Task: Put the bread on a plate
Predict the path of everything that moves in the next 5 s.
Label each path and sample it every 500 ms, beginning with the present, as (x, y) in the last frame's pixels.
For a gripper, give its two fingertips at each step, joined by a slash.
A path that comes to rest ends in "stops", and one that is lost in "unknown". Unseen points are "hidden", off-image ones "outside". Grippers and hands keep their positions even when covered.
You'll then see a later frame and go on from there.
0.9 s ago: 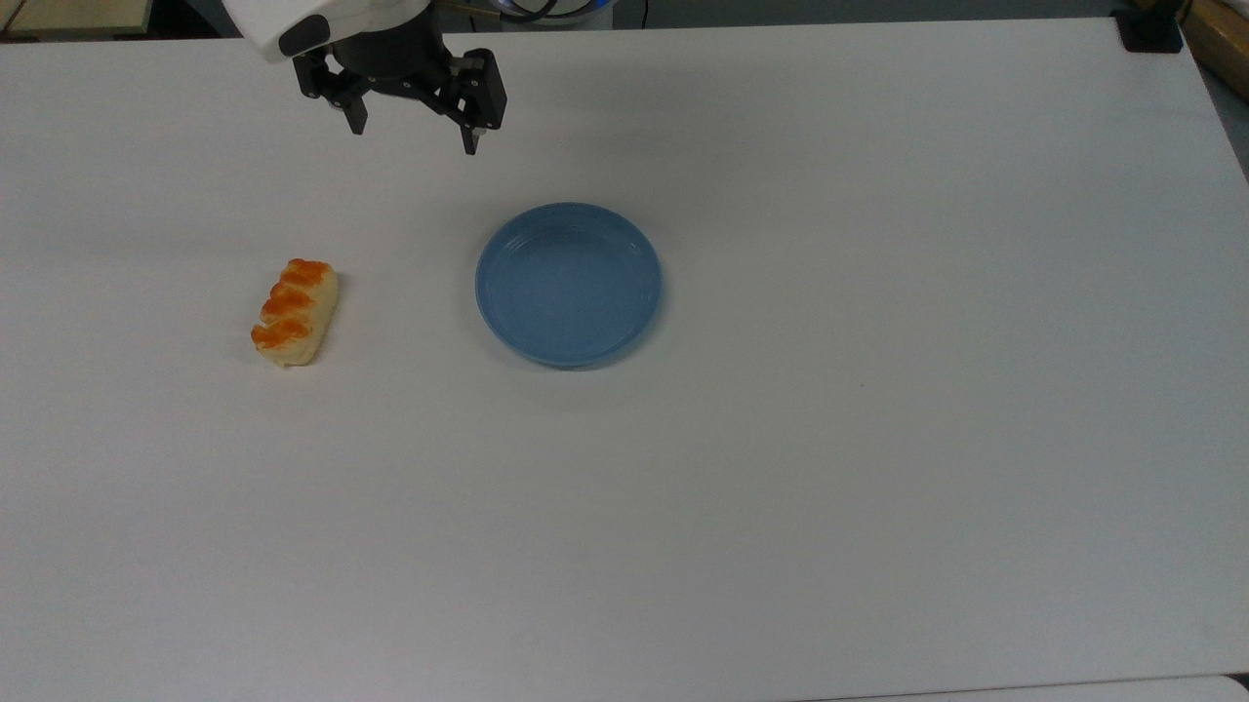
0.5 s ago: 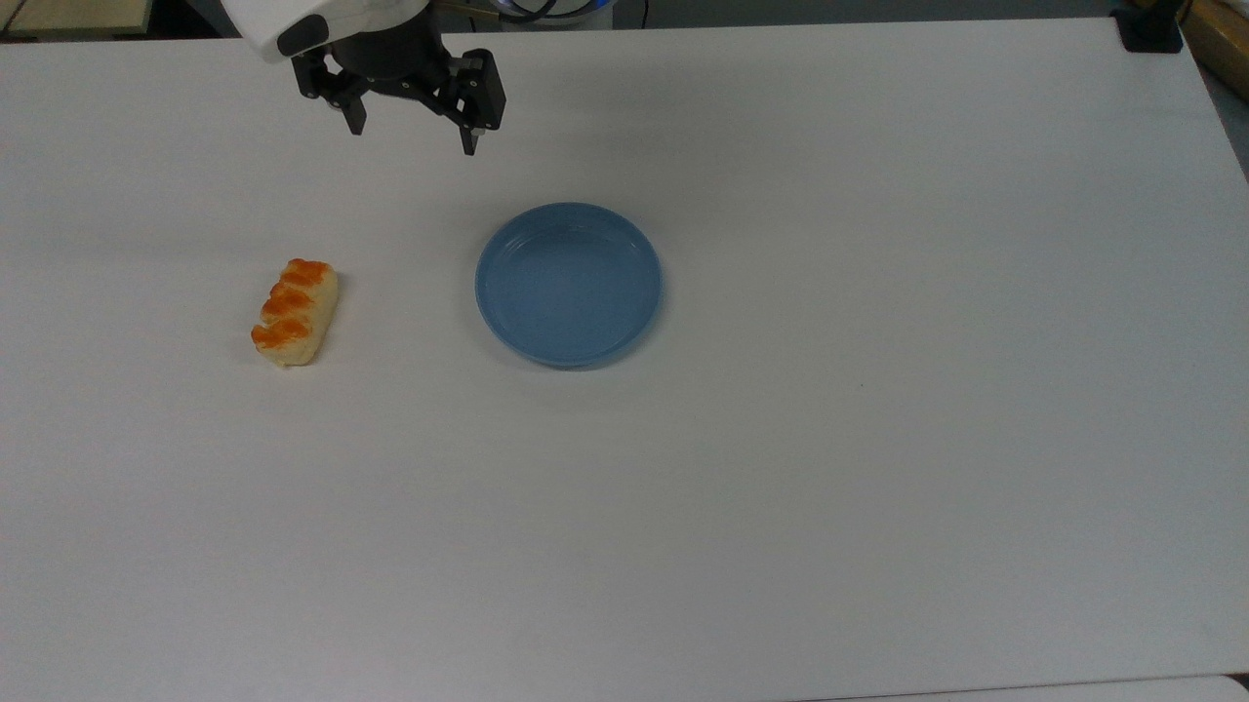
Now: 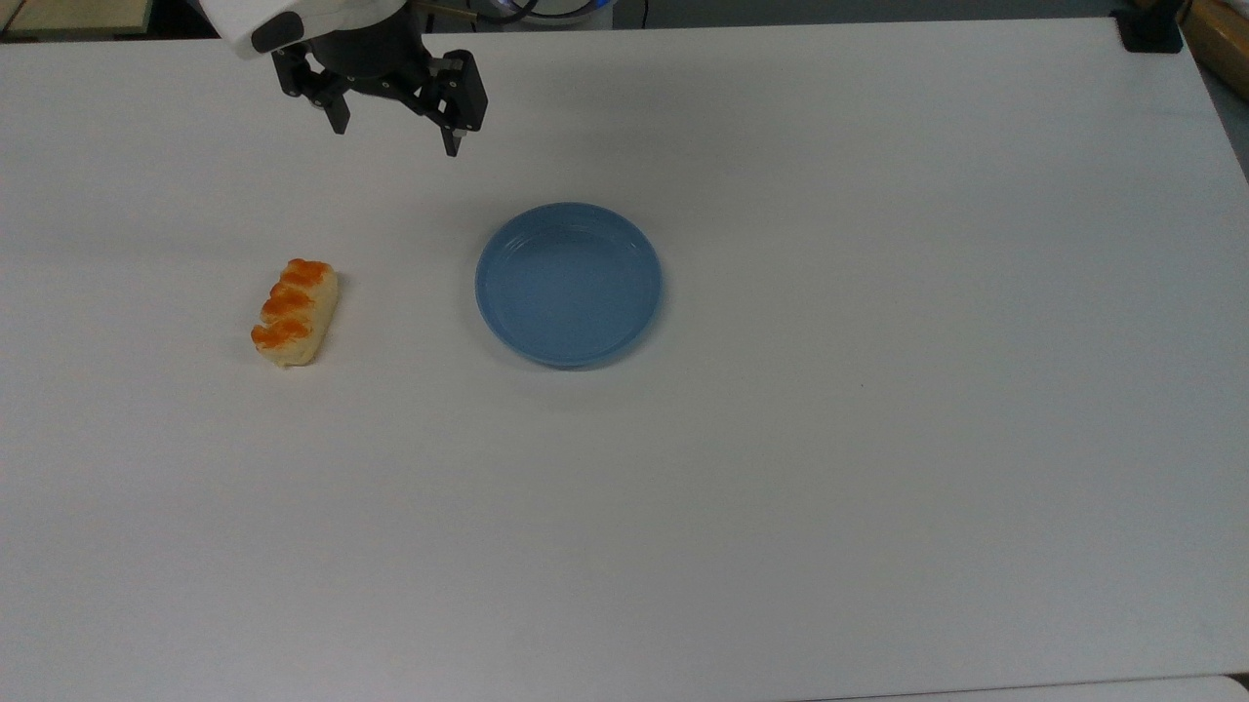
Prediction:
golden bread roll: (297, 312) (297, 312) (297, 312) (297, 312) (297, 312) (297, 312) (295, 312) (281, 304) (327, 211) (530, 192) (601, 247)
gripper: (347, 127)/(448, 146) (347, 127)/(448, 146) (318, 131)/(417, 154) (264, 220)/(352, 249) (266, 290)/(346, 319) (260, 303)/(338, 332) (261, 308)/(329, 332) (274, 313)/(307, 325) (312, 215)/(351, 225) (517, 192)/(560, 199) (594, 241)/(632, 249)

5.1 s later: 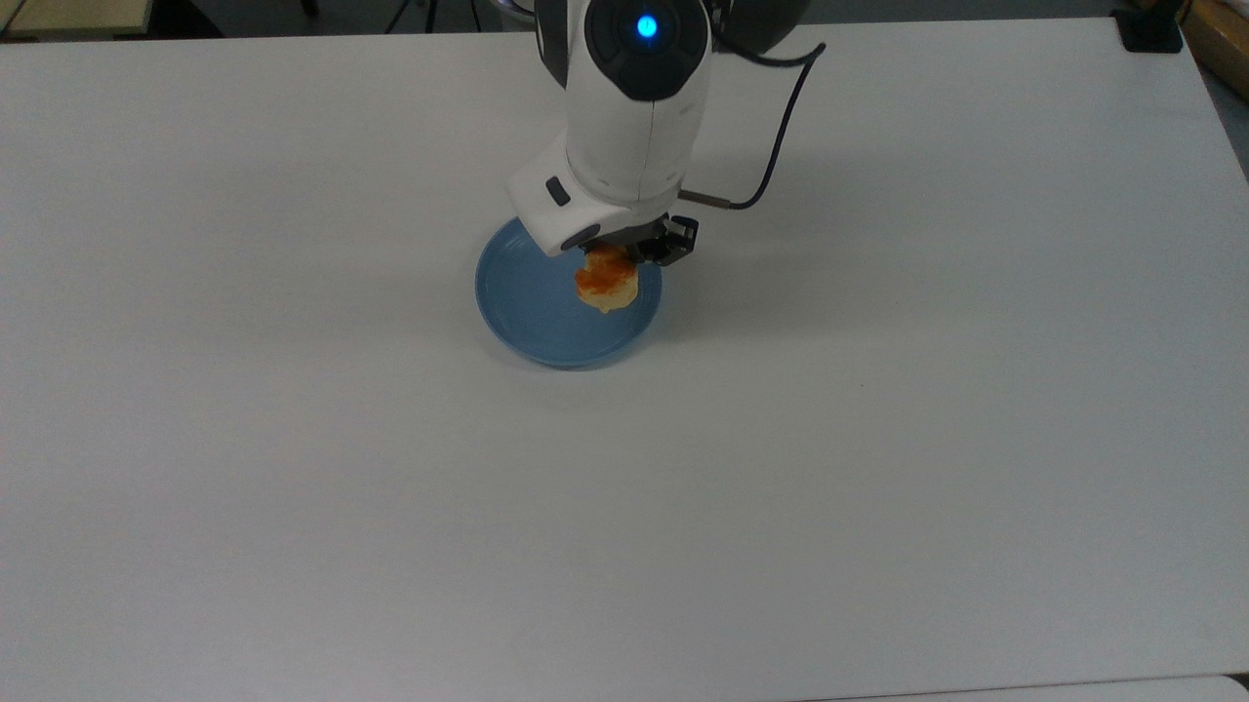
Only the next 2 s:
golden bread roll: (615, 257) (634, 299) (626, 306) stops
gripper: (593, 253)/(631, 262) (603, 293)/(654, 307) (578, 290)/(658, 314) (553, 229)/(642, 259) (447, 107)/(550, 133)

